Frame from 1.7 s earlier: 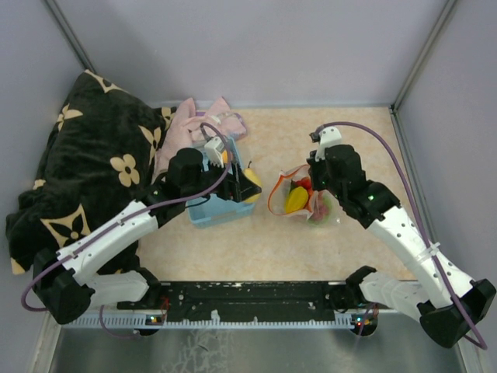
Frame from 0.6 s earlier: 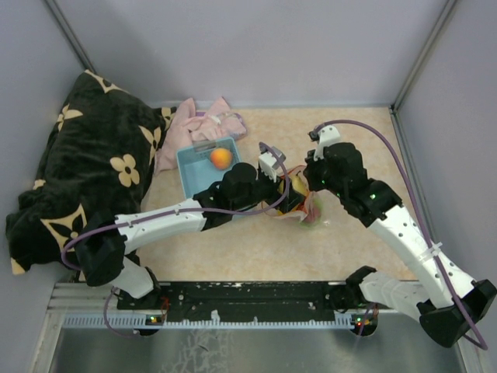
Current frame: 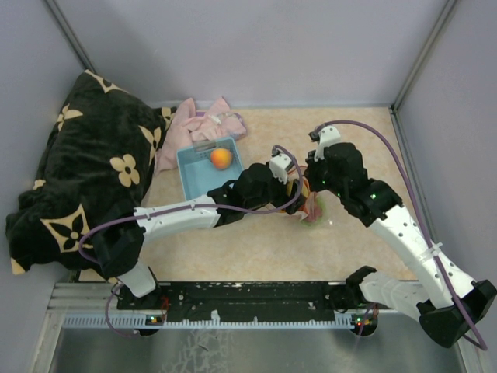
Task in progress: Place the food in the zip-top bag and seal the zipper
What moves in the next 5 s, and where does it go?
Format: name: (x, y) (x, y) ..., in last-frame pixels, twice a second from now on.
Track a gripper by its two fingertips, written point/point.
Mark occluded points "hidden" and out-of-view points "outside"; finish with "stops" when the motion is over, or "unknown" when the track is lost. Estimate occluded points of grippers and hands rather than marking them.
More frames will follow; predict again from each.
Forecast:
yellow pear: (299, 195) (296, 198) (294, 201) (293, 203) (293, 203) (295, 202) (297, 202) (300, 203) (303, 204) (310, 203) (304, 202)
yellow starfruit: hidden hidden hidden hidden hidden (290, 198) (292, 195) (294, 192) (297, 190) (307, 188) (307, 189)
robot's left gripper: (289, 187)/(306, 199) (287, 187)/(307, 201) (279, 186)/(300, 198) (255, 191)/(276, 198) (269, 208)/(273, 209) (277, 190)/(277, 190) (278, 190)/(278, 190) (278, 189)/(278, 189) (277, 189)/(277, 189) (269, 187)/(269, 187) (276, 185)/(290, 189)
robot's right gripper: (305, 172)/(306, 172) (305, 172)/(306, 172) (306, 172)/(307, 171) (307, 171)/(307, 171) (307, 171)/(308, 171) (327, 167)/(327, 167) (325, 170)/(326, 170) (321, 171)/(322, 170) (324, 166)/(325, 166) stops

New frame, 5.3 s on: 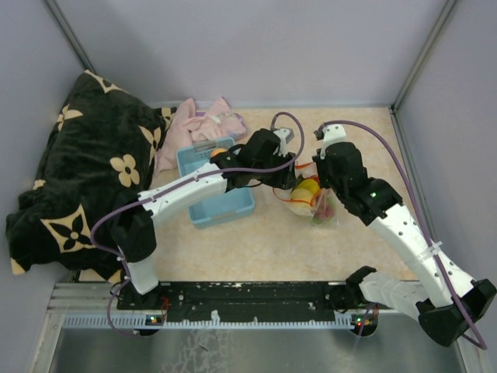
clear zip-top bag with orange zipper: (307, 195) (309, 196) (310, 197) (305, 195) (301, 192) (295, 188) (291, 187) (289, 188) (290, 189) (296, 191) (303, 192)
yellow starfruit: (307, 190) (308, 192) (308, 193) (308, 191) (303, 188) (296, 185) (291, 185) (287, 186) (291, 187) (299, 190) (306, 191)
robot's left gripper: (284, 180)/(296, 184) (278, 166)/(291, 173) (283, 178)/(295, 185) (288, 176)/(288, 176) (280, 165)/(280, 165) (276, 165)/(276, 165) (278, 165)/(278, 165) (281, 163)/(281, 163) (278, 158)/(284, 161) (249, 155)/(263, 159) (216, 159)/(238, 159)
robot's right gripper: (323, 167)/(324, 167) (323, 168)/(324, 168) (322, 168)/(323, 168) (323, 169)/(324, 169) (327, 169)/(327, 169) (323, 166)/(323, 166) (306, 164)/(314, 161) (295, 159)/(303, 155) (306, 158)/(307, 157) (311, 158)/(312, 158) (314, 158)/(315, 157)

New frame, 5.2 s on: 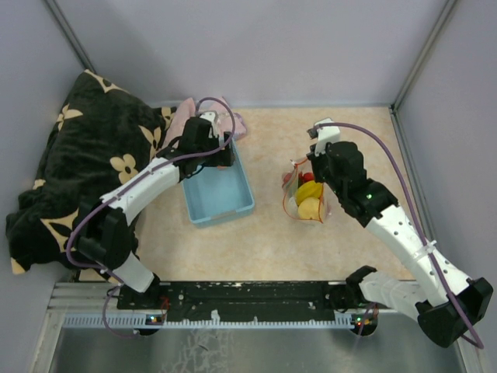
yellow pear: (310, 209) (307, 209) (308, 210) (308, 210) (308, 211) (308, 212) (307, 212) (306, 213) (302, 214) (297, 213) (295, 214)
orange peach: (221, 158) (221, 158) (223, 162) (224, 161) (224, 163) (226, 164) (259, 172) (283, 187) (296, 192) stops
clear zip-top bag with orange zipper: (305, 193) (304, 193) (304, 193) (304, 193) (304, 193) (304, 194) (303, 194) (303, 195) (300, 197) (297, 197) (295, 198)
robot's left gripper: (210, 157)/(232, 157) (208, 148)/(229, 155) (218, 158)/(235, 167) (220, 162)/(235, 168) (219, 165)/(235, 169) (222, 166)/(238, 167) (256, 175)/(269, 183) (288, 188)/(300, 201) (288, 191)/(305, 200) (277, 182)/(297, 187) (277, 182)/(298, 187)
robot's right gripper: (314, 158)/(315, 158) (313, 159)/(314, 159) (313, 159)/(313, 159) (312, 159)/(313, 159) (310, 161)/(311, 161) (306, 163)/(306, 163) (302, 164)/(302, 163) (299, 165)/(299, 165) (298, 167)/(299, 167) (294, 171)/(295, 170) (290, 172)/(290, 172)

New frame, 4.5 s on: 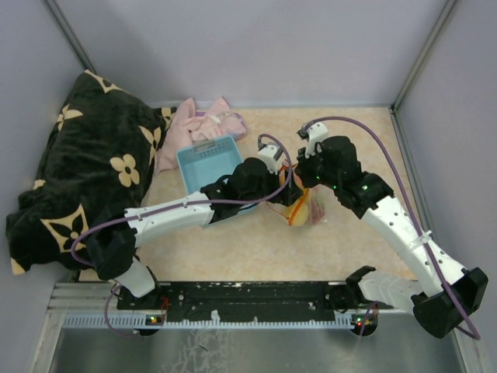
yellow pear: (297, 213) (295, 214) (293, 215) (291, 216) (290, 217) (288, 218) (285, 218) (282, 218) (279, 219) (273, 223) (268, 225)
orange peach: (294, 187) (294, 188) (293, 189) (293, 190) (293, 191) (292, 192) (291, 193) (290, 193) (289, 194) (291, 203) (291, 208)
clear zip-top bag with orange zipper: (297, 197) (295, 198) (293, 198) (291, 199) (289, 199) (287, 200) (285, 201) (283, 204) (281, 206) (278, 209) (276, 210)
yellow starfruit: hidden hidden hidden hidden hidden (286, 204) (283, 205) (279, 205) (276, 207) (276, 211) (276, 213)
robot's left gripper: (282, 185)/(301, 191) (275, 179)/(296, 185) (276, 185)/(299, 193) (269, 186)/(292, 193) (252, 189)/(275, 196) (259, 206)/(267, 208) (270, 187)/(270, 187) (258, 185)/(258, 185) (262, 178)/(262, 178) (265, 180)/(265, 180) (265, 180)/(265, 180)
robot's right gripper: (295, 169)/(296, 169) (290, 172)/(290, 172) (290, 172)/(291, 172) (290, 172)/(291, 171) (291, 171)/(291, 171) (291, 171)/(292, 171) (301, 171)/(302, 171) (300, 181)/(304, 179) (296, 162)/(309, 157) (290, 180)/(305, 172) (292, 183)/(308, 174)

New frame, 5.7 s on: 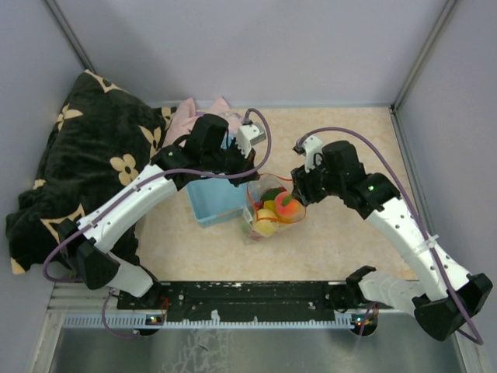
yellow pear: (265, 222) (265, 221) (266, 220) (267, 220) (263, 216) (258, 213) (249, 210) (242, 208) (239, 210) stops
orange peach: (287, 204) (285, 201) (282, 196) (280, 194) (280, 192) (278, 192) (274, 193) (271, 194) (269, 196) stops
clear zip-top bag with orange zipper: (273, 207) (273, 206) (274, 204) (275, 203) (273, 203) (269, 204) (264, 206) (260, 207) (256, 208) stops
yellow starfruit: (273, 211) (274, 210) (275, 209) (276, 208) (278, 210) (277, 211) (269, 214) (263, 216) (261, 217) stops
robot's left gripper: (259, 177)/(259, 177) (248, 175)/(257, 184) (236, 198)/(252, 208) (245, 217)/(262, 228) (254, 216)/(261, 220) (244, 206)/(244, 206) (230, 197)/(230, 197) (225, 197)/(225, 197) (223, 200)/(223, 200) stops
robot's right gripper: (293, 194)/(303, 187) (296, 180)/(297, 180) (294, 176)/(295, 176) (292, 173)/(293, 173) (292, 173)/(292, 173) (288, 172)/(294, 171) (301, 171)/(314, 164) (295, 198)/(307, 187) (288, 192)/(297, 177) (283, 197)/(288, 182) (289, 191)/(294, 177)

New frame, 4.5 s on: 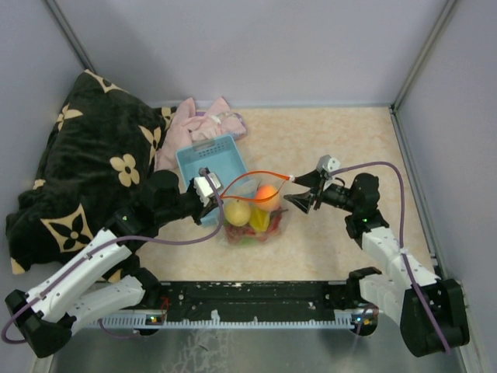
yellow pear: (238, 212) (238, 212) (238, 212) (238, 209) (238, 204) (243, 202) (247, 202) stops
orange peach: (268, 197) (268, 197) (268, 197) (269, 197) (270, 197) (276, 200) (279, 203) stops
clear zip-top bag with orange zipper: (254, 209) (254, 209) (254, 209) (254, 207) (256, 207) (264, 207) (268, 207) stops
yellow starfruit: (259, 218) (259, 218) (259, 218) (259, 216) (259, 213) (264, 214) (269, 216) stops
robot's left gripper: (223, 202)/(223, 202) (223, 202)/(223, 202) (223, 202)/(223, 202) (223, 202)/(223, 202) (215, 194)/(215, 194) (211, 185)/(220, 197) (240, 169)/(247, 190) (283, 168)/(283, 192) (299, 175)/(298, 190) (299, 187)/(299, 187) (292, 185)/(292, 185)
robot's right gripper: (284, 195)/(291, 180) (283, 196)/(287, 182) (289, 190)/(292, 180) (288, 183)/(288, 181) (295, 174)/(296, 173) (296, 179)/(296, 178) (296, 184)/(297, 183) stops

